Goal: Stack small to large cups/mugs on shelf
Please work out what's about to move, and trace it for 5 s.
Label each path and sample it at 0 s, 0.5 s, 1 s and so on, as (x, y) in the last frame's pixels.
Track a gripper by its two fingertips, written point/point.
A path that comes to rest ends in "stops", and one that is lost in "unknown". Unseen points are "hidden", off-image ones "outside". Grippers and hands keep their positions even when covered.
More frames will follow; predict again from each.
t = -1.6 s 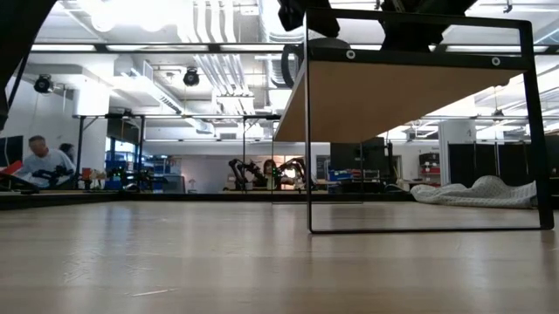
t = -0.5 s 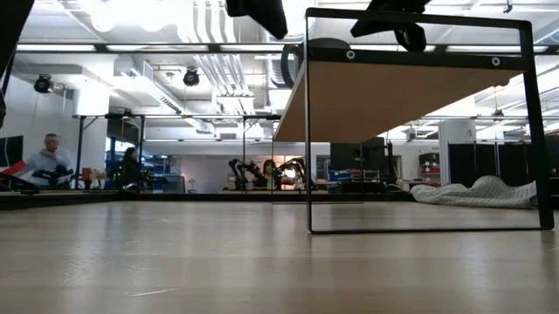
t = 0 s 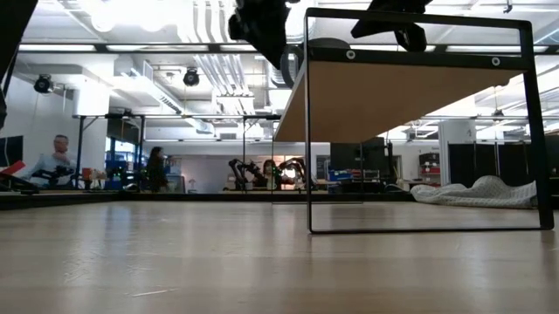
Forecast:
dark gray mug: (324, 67) (332, 68) (339, 69) stops
robot's left gripper: (281, 68)/(283, 66) (306, 58)/(309, 56) (301, 54)/(303, 51) (276, 0)/outside outside outside (256, 1)/outside (252, 4)/(253, 0) stops
robot's right gripper: (351, 45)/(351, 45) (351, 45)/(351, 46) (357, 38)/(357, 38) outside outside outside outside outside outside outside outside

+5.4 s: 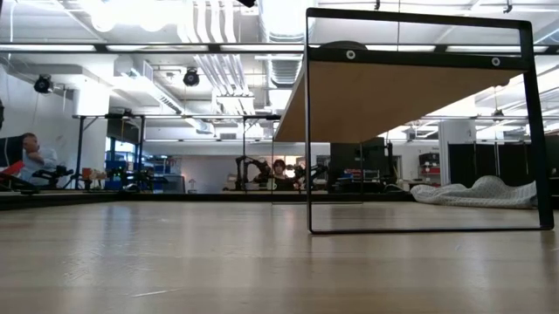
robot's left gripper: (252, 3)/(253, 0) (252, 3)/(253, 0) (252, 3)/outside (252, 3)/outside (252, 3)/outside (253, 3)/outside (253, 3)/outside (253, 3)/outside (253, 3)/outside outside outside

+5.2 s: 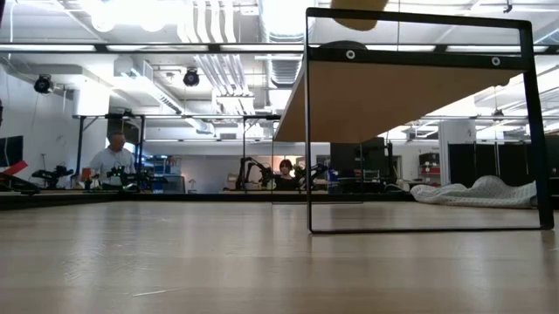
tan ribbed paper cup: (360, 7) (364, 11) (369, 16) (373, 19) (376, 21) (379, 22) (381, 24) (381, 26) stops
robot's left gripper: outside outside outside outside outside (327, 17)/(329, 9) (336, 21)/(338, 14) (336, 27)/(338, 19) (337, 27)/(339, 20) (336, 32)/(338, 25) (335, 34)/(337, 27)
robot's right gripper: outside outside outside (391, 5)/(391, 5) (394, 3)/(394, 3) (395, 7)/(395, 7) (389, 20)/(389, 20) (384, 19)/(384, 19) (382, 18)/(383, 20) (376, 26)/(377, 27) (375, 25)/(376, 26)

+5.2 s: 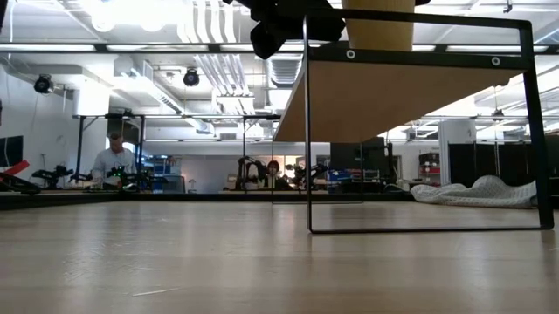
robot's left gripper: (335, 33)/(337, 27) (334, 33)/(337, 27) (336, 30)/(338, 24) (318, 45)/(320, 39) (318, 45)/(320, 39) (318, 45)/(320, 39) (318, 45)/(320, 40) (317, 42)/(319, 37) outside outside outside
robot's right gripper: (375, 25)/(376, 26) (369, 22)/(370, 24) (366, 23)/(367, 25) (366, 24)/(367, 26) (365, 25)/(365, 27) (365, 25)/(365, 27) (363, 20)/(367, 31) (361, 19)/(364, 30) (369, 21)/(371, 33) outside/(378, 10) outside

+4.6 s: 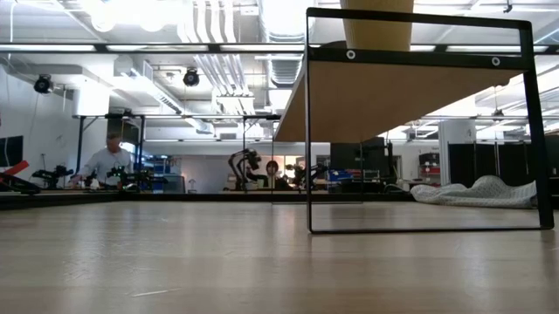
robot's left gripper: outside outside outside outside (154, 2)/outside (142, 27)/(138, 20) (137, 49)/(134, 42) (141, 81)/(139, 76) (143, 86)/(142, 81) (144, 91)/(143, 86) (146, 95)/(145, 91)
robot's right gripper: outside outside outside outside (443, 29)/(438, 42) (447, 44)/(441, 57) (441, 69)/(436, 81) (448, 106)/(445, 116) (447, 120)/(446, 128) (444, 110)/(442, 119) (441, 109)/(439, 118)

